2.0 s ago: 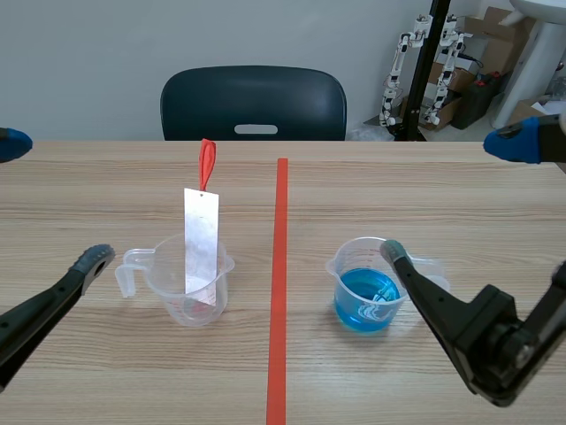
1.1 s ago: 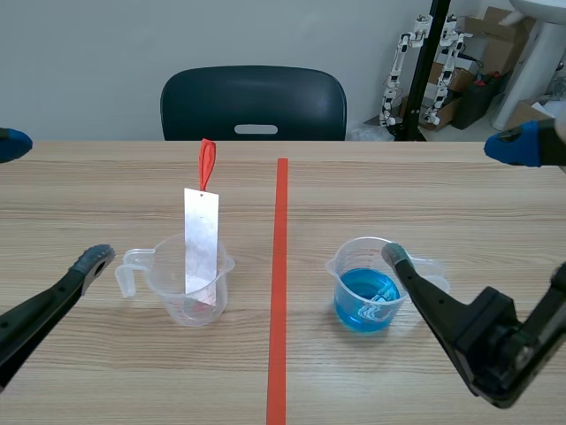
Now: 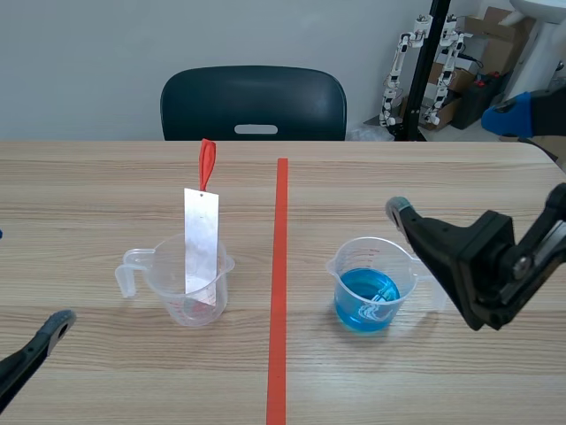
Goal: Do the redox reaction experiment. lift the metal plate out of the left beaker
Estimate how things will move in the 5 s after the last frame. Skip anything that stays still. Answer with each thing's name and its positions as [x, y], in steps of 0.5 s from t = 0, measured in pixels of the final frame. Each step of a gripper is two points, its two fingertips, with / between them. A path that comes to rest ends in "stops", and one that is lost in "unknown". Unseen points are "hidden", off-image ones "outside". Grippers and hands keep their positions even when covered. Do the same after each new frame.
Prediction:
robot's left gripper: outside/[61, 306] outside/[19, 412] outside outside [22, 398]/[88, 423] [32, 376]/[97, 408] stops
robot's right gripper: [407, 205]/[498, 125] [414, 197]/[490, 108] [402, 235]/[463, 151] [405, 206]/[466, 138] [351, 221]/[405, 155] [322, 249]/[372, 187] [288, 188]/[343, 148] [247, 209]/[299, 179] [207, 212]/[260, 179] [184, 222]/[237, 189] [163, 219]/[211, 190]

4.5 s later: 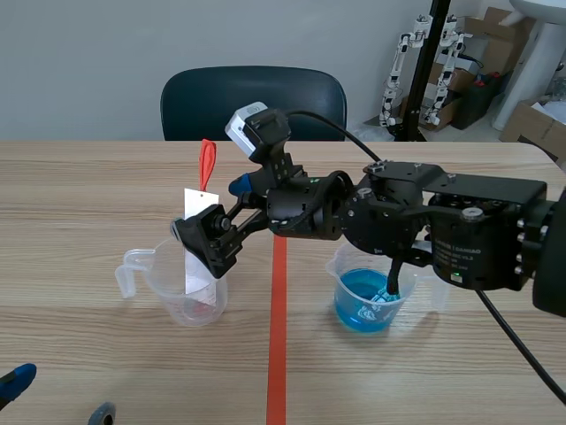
metal plate with red loop: [201, 245] [199, 245] [197, 245] [195, 244] [185, 253] [166, 210] [148, 167] [135, 123] [131, 116] [134, 121] [139, 127]
robot's right gripper: [184, 222]/[237, 189] [163, 219]/[211, 190] [186, 212]/[204, 202] [195, 205]/[195, 205] [178, 222]/[178, 221] [178, 188]/[179, 188] [129, 114]/[129, 114] [117, 52]/[117, 52] [115, 53]/[116, 53] [120, 62]/[121, 62] [123, 67]/[123, 67]

